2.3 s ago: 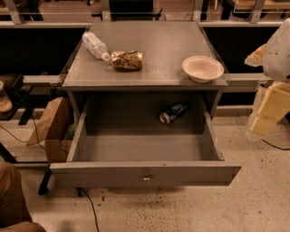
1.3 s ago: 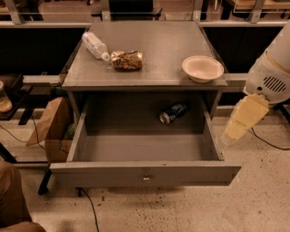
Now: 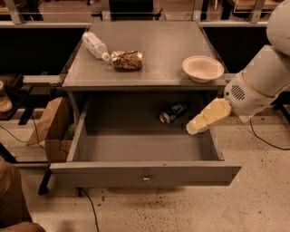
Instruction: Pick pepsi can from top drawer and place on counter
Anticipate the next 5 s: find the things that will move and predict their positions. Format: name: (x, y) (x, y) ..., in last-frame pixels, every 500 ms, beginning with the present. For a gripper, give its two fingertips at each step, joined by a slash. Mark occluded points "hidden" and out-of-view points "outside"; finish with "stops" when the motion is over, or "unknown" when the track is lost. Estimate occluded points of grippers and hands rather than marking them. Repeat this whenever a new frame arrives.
robot gripper with yellow fingers: (190, 130)/(244, 119) (171, 116)/(226, 119) (160, 107)/(214, 117) (156, 103)/(208, 116) (149, 104)/(197, 118) (138, 105)/(183, 120) (135, 104)/(179, 120) (140, 106)/(183, 120) (141, 105)/(184, 118) stops

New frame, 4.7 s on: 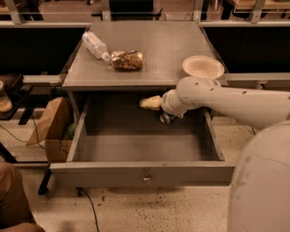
blue pepsi can: (173, 113) (173, 113) (173, 113) (173, 113) (172, 112) (174, 112) (179, 113) (194, 111) (205, 104) (214, 93) (217, 70)
robot gripper with yellow fingers: (140, 104)/(181, 117) (144, 106)/(183, 118) (150, 106)/(188, 119) (152, 110)/(183, 121) (157, 115)/(174, 120) (158, 116)/(176, 121) (162, 117)/(181, 121) (175, 117)/(196, 122) (185, 111)/(207, 115) (193, 101)/(216, 106) (195, 80)/(219, 85)

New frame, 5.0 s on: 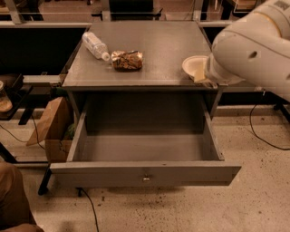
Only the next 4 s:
blue pepsi can: (217, 70) (208, 49) (201, 28) (188, 27) (180, 32) (176, 40) (171, 48) (169, 54) (169, 58)
robot gripper with yellow fingers: (195, 80)/(219, 85) (186, 60)/(210, 64) (182, 39)/(203, 43) (170, 37)/(191, 42) (163, 41)/(184, 46) (158, 49)/(178, 53) (154, 56)/(173, 60) (148, 55)/(180, 59) (137, 52)/(187, 56)

